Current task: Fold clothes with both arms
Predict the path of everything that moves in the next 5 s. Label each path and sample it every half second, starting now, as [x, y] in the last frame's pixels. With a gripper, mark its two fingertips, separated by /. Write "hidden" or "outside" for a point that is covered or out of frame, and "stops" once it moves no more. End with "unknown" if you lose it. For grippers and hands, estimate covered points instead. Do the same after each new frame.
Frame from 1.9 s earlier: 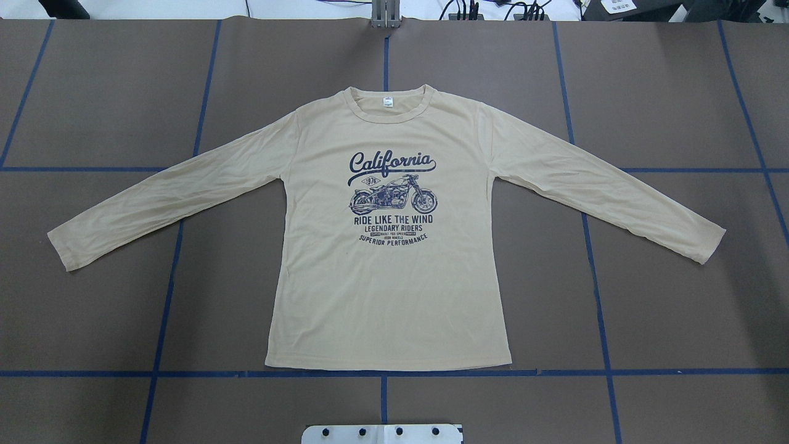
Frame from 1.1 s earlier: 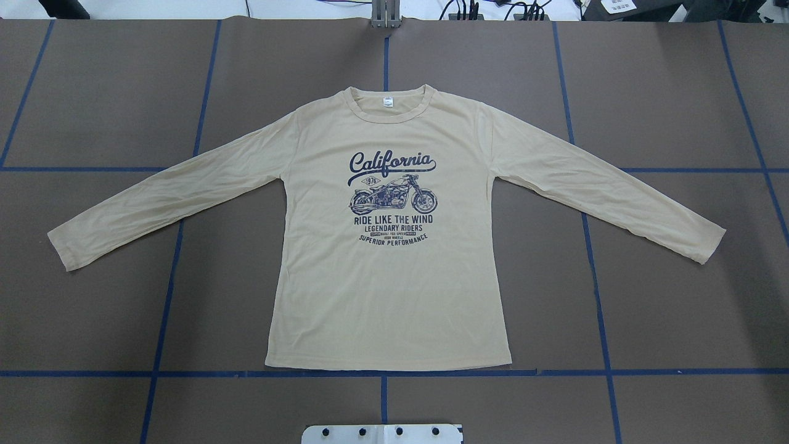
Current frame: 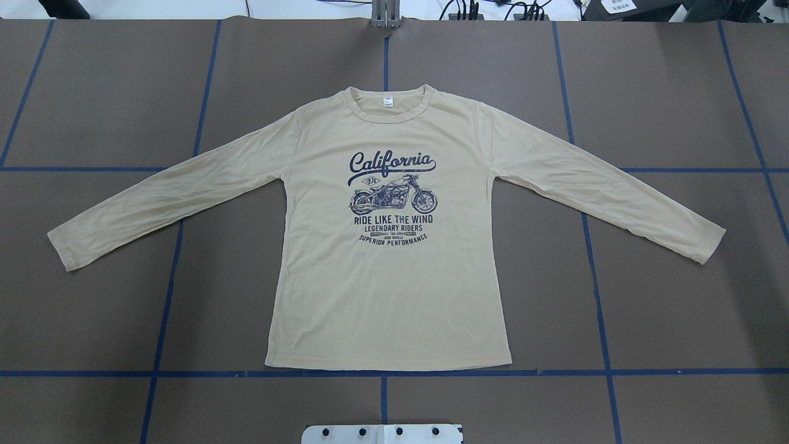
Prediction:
robot's right gripper: outside outside outside outside outside [771, 176]/outside [714, 217]/[762, 218] [689, 236]/[722, 237] [689, 244]/[719, 244] [687, 251]/[714, 251] [698, 252]/[701, 252]

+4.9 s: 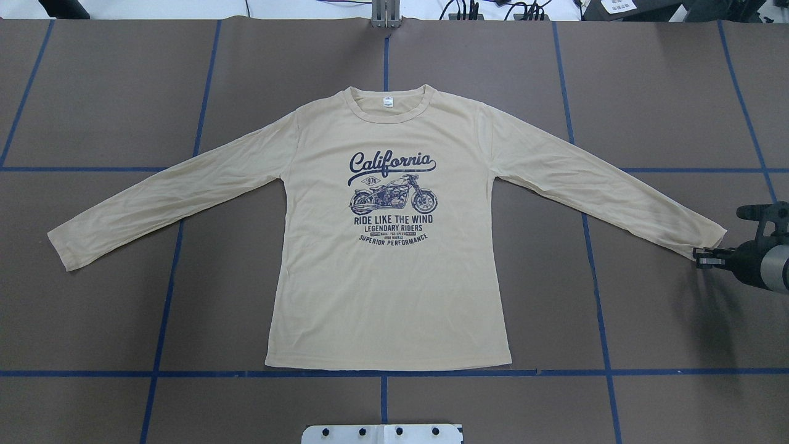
cream long-sleeve shirt: [387, 226] [387, 226] [386, 224] [378, 223] [362, 225] [356, 227] stops
robot's left gripper: outside outside outside outside outside outside outside outside outside outside outside/[12, 176]
robot's right gripper: [695, 253]/[704, 252] [700, 248]/[701, 248] [688, 196]/[689, 196] [588, 103]/[589, 103] [470, 75]/[470, 75] [372, 73]/[373, 74] [298, 80]/[299, 80] [272, 95]/[293, 100] [265, 89]/[315, 101] [385, 85]/[438, 90] [563, 112]/[618, 103]

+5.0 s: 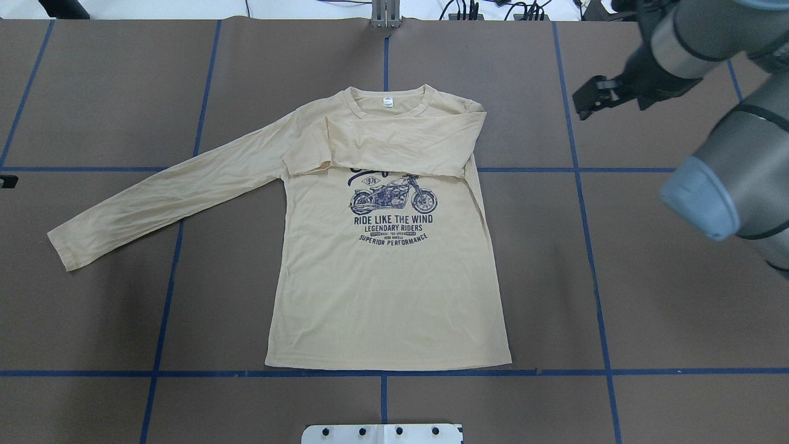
cream long-sleeve shirt: [353, 228] [353, 228] [353, 228] [353, 228] [353, 228] [352, 229] [351, 229] [355, 229] [367, 228] [376, 230] [382, 232]
robot's left gripper: outside/[14, 180] [2, 179]/[38, 200] [33, 204]/[69, 215] [43, 218]/[72, 227] [50, 227]/[76, 235] [55, 235]/[67, 238] [59, 237]/[60, 237] [89, 220]/[90, 221] [189, 158]/[190, 158] [319, 114]/[320, 114] [432, 112]/[433, 112]
robot's right gripper: [578, 115]/[633, 106] [752, 164]/outside outside outside stops

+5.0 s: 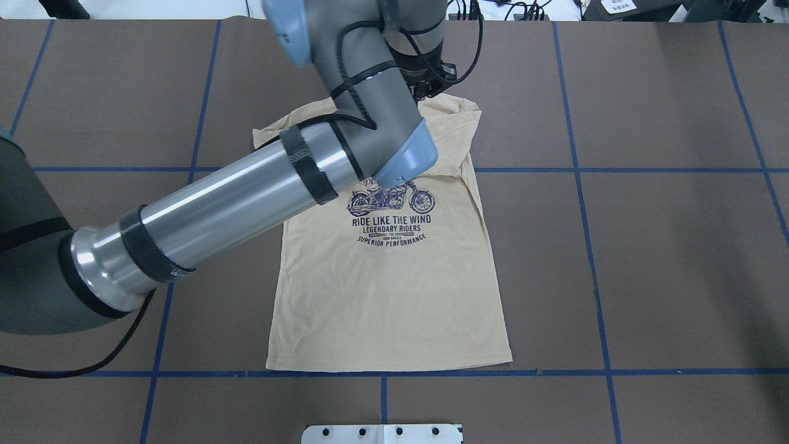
robot's left gripper: [435, 113]/[437, 113] [455, 124]/[482, 118] [416, 136]/[465, 132] [313, 177]/[361, 180] [239, 227]/[287, 235] [244, 310]/[292, 315] [256, 354]/[295, 357] [264, 360]/[289, 362] [264, 361]/[288, 363] [266, 361]/[284, 362] [272, 361]/[279, 361]
robot's right gripper: outside outside outside [716, 196]/[765, 197] [614, 251]/[664, 257] [579, 298]/[632, 304] [573, 306]/[626, 312] [570, 308]/[622, 313] stops

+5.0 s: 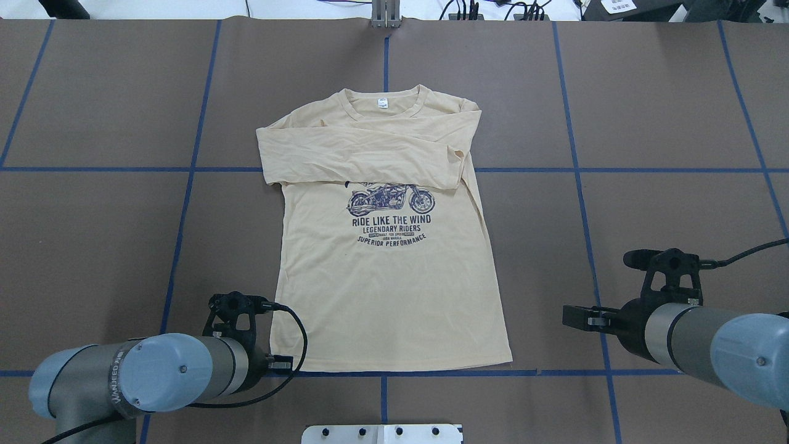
cream long-sleeve shirt: [382, 232] [382, 232] [382, 232] [382, 232] [382, 232] [382, 232] [382, 232] [382, 232] [384, 252] [386, 319] [378, 297]
robot's left gripper: [273, 360]/[278, 361] [277, 357]/[278, 357] [279, 357]/[279, 357] [278, 356]/[279, 356] [278, 356]/[279, 356] [277, 357]/[278, 357] [277, 357]/[278, 357] [280, 357]/[280, 357] [273, 377]/[274, 377] outside [278, 378]/[279, 378]
robot's right gripper: [568, 312]/[620, 316] [540, 311]/[590, 315] [501, 341]/[543, 346] [495, 358]/[514, 362] [497, 355]/[512, 358] [501, 352]/[516, 355] [504, 353]/[510, 354] [506, 348]/[506, 348] [518, 367]/[519, 367] [552, 423]/[553, 423] [502, 336]/[502, 336]

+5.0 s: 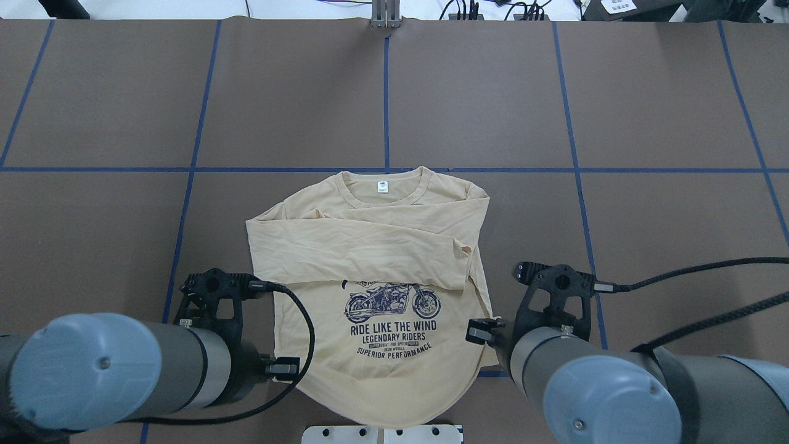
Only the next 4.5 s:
cream long-sleeve shirt: [377, 295] [378, 270] [376, 250] stops
robot's left gripper: [279, 368]/[280, 368] [265, 271]/[266, 271] [257, 214]/[258, 214] [272, 184]/[272, 184] [269, 183]/[269, 183] [267, 181]/[268, 180] [249, 177]/[286, 182] [232, 229]/[278, 232] [254, 298]/[294, 298] [270, 317]/[294, 318]
robot's right gripper: [499, 326]/[500, 326] [493, 237]/[494, 237] [484, 180]/[484, 180] [476, 168]/[476, 168] [475, 163]/[475, 163] [474, 157]/[483, 159] [471, 143]/[512, 152] [519, 152]/[567, 157] [562, 158]/[609, 160] [567, 158]/[614, 159]

